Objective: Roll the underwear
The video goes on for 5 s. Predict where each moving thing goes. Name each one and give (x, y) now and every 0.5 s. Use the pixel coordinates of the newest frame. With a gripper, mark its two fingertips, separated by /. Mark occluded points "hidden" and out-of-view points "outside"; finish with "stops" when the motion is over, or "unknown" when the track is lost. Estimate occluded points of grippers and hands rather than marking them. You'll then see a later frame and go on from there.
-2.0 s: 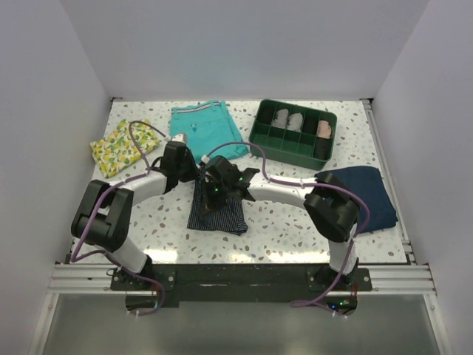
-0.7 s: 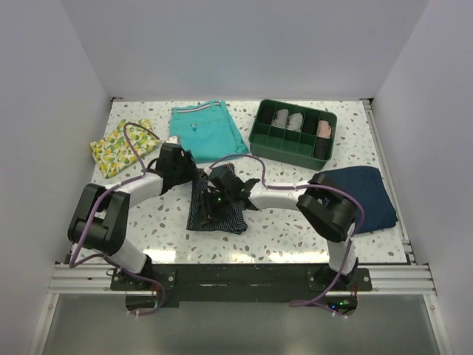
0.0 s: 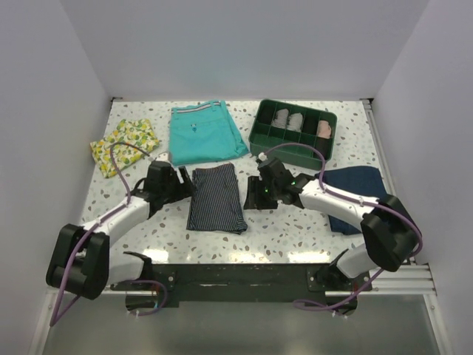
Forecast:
dark striped underwear: (217, 201) (217, 201) (217, 201) (217, 201) (217, 202) (219, 204) (225, 206) (231, 208) stops
robot's left gripper: (178, 194)/(196, 188) (180, 211)/(195, 205) (184, 222)/(195, 218) (187, 223)/(190, 222) (189, 222)/(190, 222) (191, 222)/(191, 222) (211, 232)/(211, 232) (193, 228)/(212, 222) (194, 201)/(212, 195) (200, 191)/(209, 188) (203, 190)/(210, 187)
robot's right gripper: (245, 207)/(256, 207) (244, 214)/(255, 214) (245, 215)/(255, 215) (240, 213)/(250, 214) (236, 217)/(245, 219) (242, 222)/(242, 222) (254, 222)/(257, 222) (254, 212)/(266, 211) (251, 209)/(262, 209) (248, 208)/(259, 209) (247, 209)/(257, 210)

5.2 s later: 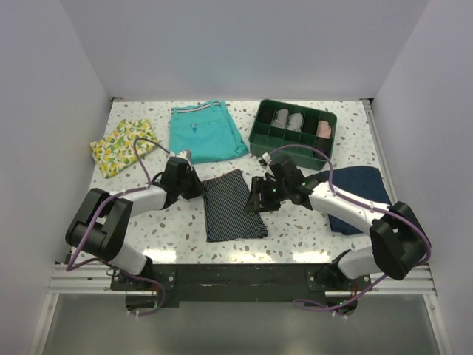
robot's right gripper: (244, 210)/(254, 211) (236, 221)/(244, 220) (231, 225)/(240, 224) (223, 229)/(233, 226) (221, 228)/(237, 221) (222, 230)/(239, 222) (208, 234)/(221, 227) (201, 241)/(212, 234) (205, 241)/(213, 235) (202, 240)/(209, 234) (206, 238)/(209, 235)

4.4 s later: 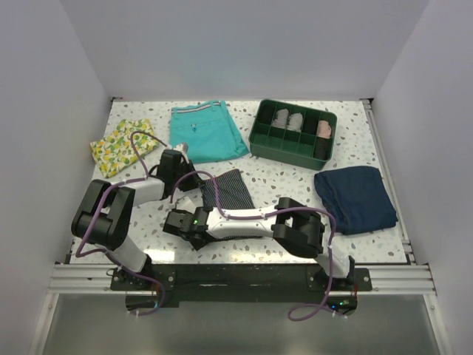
dark striped underwear: (226, 210) (226, 210) (224, 211) (219, 215) (216, 217) (218, 213) (222, 208) (227, 207) (229, 207) (232, 205) (234, 204)
robot's left gripper: (202, 183)/(204, 183) (202, 183)/(203, 183) (199, 185)/(201, 184) (192, 188)/(194, 187) (186, 191)/(187, 190) (188, 183)/(190, 182) (204, 174)/(205, 174) (214, 171)/(216, 170) (223, 170)/(224, 169) (233, 167)/(234, 167) (239, 170)/(240, 170)
robot's right gripper: (202, 240)/(210, 234) (205, 238)/(209, 235) (207, 237)/(207, 237) (202, 247)/(202, 247) (200, 247)/(200, 247) (214, 235)/(214, 235) (221, 231)/(221, 231) (231, 230)/(231, 230) (235, 231)/(235, 231) (236, 229)/(236, 229) (237, 212)/(253, 213)

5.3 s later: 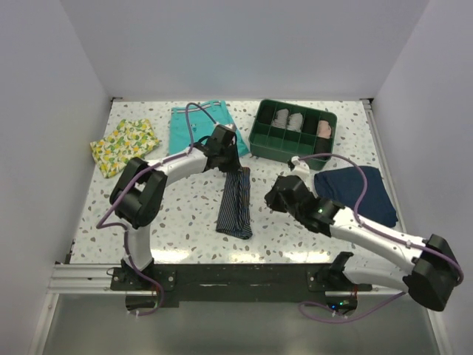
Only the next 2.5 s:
robot's left gripper: (240, 169)/(242, 169) (241, 168)/(243, 168) (244, 169)/(245, 169) (246, 170)/(247, 170) (245, 169)/(257, 167) (231, 153)/(248, 151)
robot's right gripper: (266, 197)/(268, 197) (263, 182)/(263, 182) (253, 172)/(253, 172) (254, 172)/(254, 172) (267, 170)/(267, 170) (262, 181)/(266, 182)

